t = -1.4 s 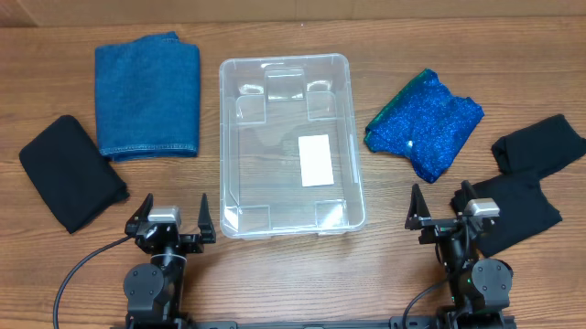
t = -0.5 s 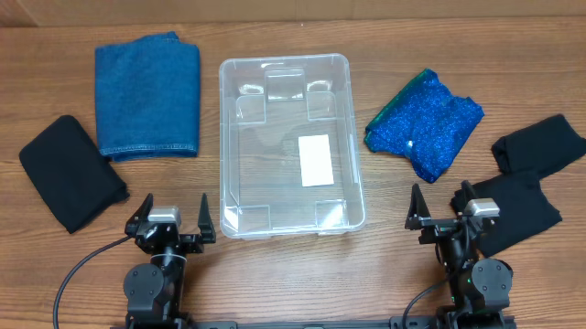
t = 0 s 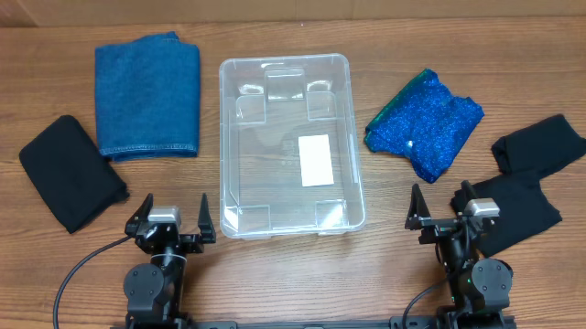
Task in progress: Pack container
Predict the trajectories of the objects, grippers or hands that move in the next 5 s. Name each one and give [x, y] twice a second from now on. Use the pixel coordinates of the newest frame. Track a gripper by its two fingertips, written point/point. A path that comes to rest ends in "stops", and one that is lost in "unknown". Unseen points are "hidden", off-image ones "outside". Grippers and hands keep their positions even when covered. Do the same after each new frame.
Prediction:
blue sequined cloth: [425, 124] [424, 124] [424, 124] [423, 124] [360, 116] [297, 108] [295, 139] stops
folded black cloth: [506, 211] [506, 211] [506, 211] [506, 211] [506, 211] [506, 211] [506, 211] [506, 211] [501, 202] [477, 133] [286, 183]
left gripper: [150, 194]/[204, 194] [166, 185]/[203, 198] [183, 177]/[202, 202] [199, 168]/[201, 207] [199, 168]/[201, 207] [199, 168]/[201, 207] [199, 168]/[200, 207] [201, 166]/[202, 203] stops
right gripper: [416, 184]/[465, 181] [424, 168]/[460, 160] [432, 151]/[454, 140] [439, 135]/[449, 119] [376, 122]/[381, 109] [313, 108]/[313, 99] [339, 153]/[332, 122] [476, 221]/[463, 169] [516, 234]/[504, 187] [488, 150]/[487, 139] [295, 186]/[299, 177]

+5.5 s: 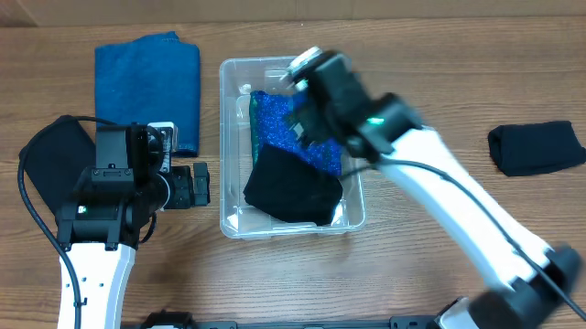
folded black cloth: [537, 148] [537, 148] [532, 148] [445, 82] [295, 158] [293, 169] [292, 180] [292, 186] stops
left gripper: [201, 164]/[203, 202] [201, 164]/[203, 202] [201, 165]/[203, 203] [201, 165]/[203, 203] [201, 165]/[203, 203] [201, 165]/[203, 202] [201, 165]/[203, 202] [177, 164]/[184, 198] [7, 200]/[49, 214] outside [37, 172]/[41, 185]
right gripper: [301, 141]/[291, 119] [533, 178]/[522, 127] [545, 167]/[542, 139] [463, 105]/[463, 91] [320, 176]/[315, 164] [307, 181]/[299, 164] [295, 186]/[282, 164] [315, 169]/[302, 140] [386, 139]/[381, 102] [384, 142]/[378, 104] [385, 143]/[379, 106]

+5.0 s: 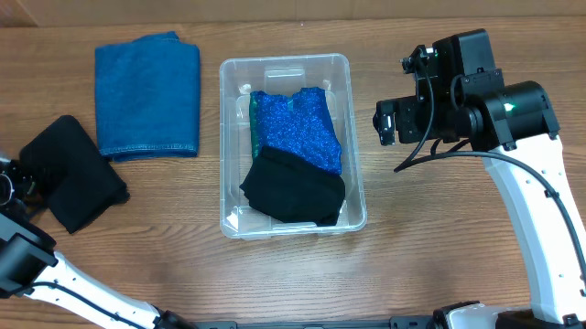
large folded black cloth: [72, 173] [175, 132] [278, 91] [274, 118] [269, 122] [267, 127] stops
folded blue jeans: [147, 97] [147, 97] [147, 97] [147, 100] [147, 100] [147, 100] [154, 101] [164, 103] [186, 108] [257, 124] [314, 129]
left gripper: [37, 172]/[41, 185] [146, 131]/[152, 140] [256, 90]/[262, 95] [267, 86]/[269, 110] [271, 57]/[273, 87] [224, 49]/[226, 85] [191, 60]/[193, 90] [168, 83]/[169, 99] [164, 98]/[165, 102] [238, 80]/[243, 84] [297, 60]/[305, 64]
right gripper: [385, 143]/[379, 106] [399, 133]/[397, 95] [413, 123]/[416, 85] [421, 122]/[427, 83] [421, 123]/[427, 83] [421, 123]/[427, 83] [421, 124]/[426, 84] [420, 125]/[425, 84] [422, 125]/[428, 85] [436, 124]/[445, 85] [448, 123]/[458, 85]

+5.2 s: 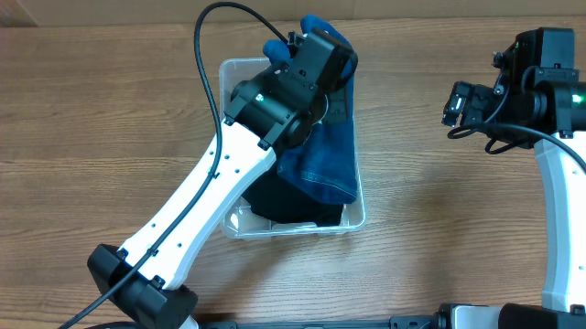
large folded black cloth: [266, 129] [266, 129] [266, 129] [263, 133] [258, 136] stops
folded blue jeans: [313, 115] [310, 125] [301, 130] [297, 136] [290, 138] [285, 136] stops
left gripper: [295, 51]/[304, 55] [305, 68]/[315, 74] [328, 98]/[346, 110] [270, 85]/[269, 106] [259, 129]/[260, 144] [255, 145]/[255, 168] [203, 107]/[211, 140] [181, 162]/[191, 208] [184, 227]/[193, 272] stops
right gripper: [448, 123]/[458, 85] [448, 123]/[458, 85] [448, 123]/[458, 83] [448, 122]/[458, 83] [447, 123]/[457, 84] [436, 120]/[443, 82] [403, 111]/[402, 74] [414, 177]/[410, 135] [423, 246]/[418, 205] [414, 195]/[463, 183] [402, 194]/[452, 184]

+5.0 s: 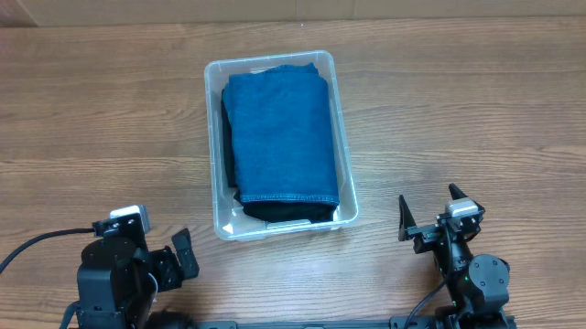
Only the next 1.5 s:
left gripper: [184, 230]/[193, 274] [179, 223]/[196, 259] [165, 205]/[203, 222] [154, 191]/[209, 193]

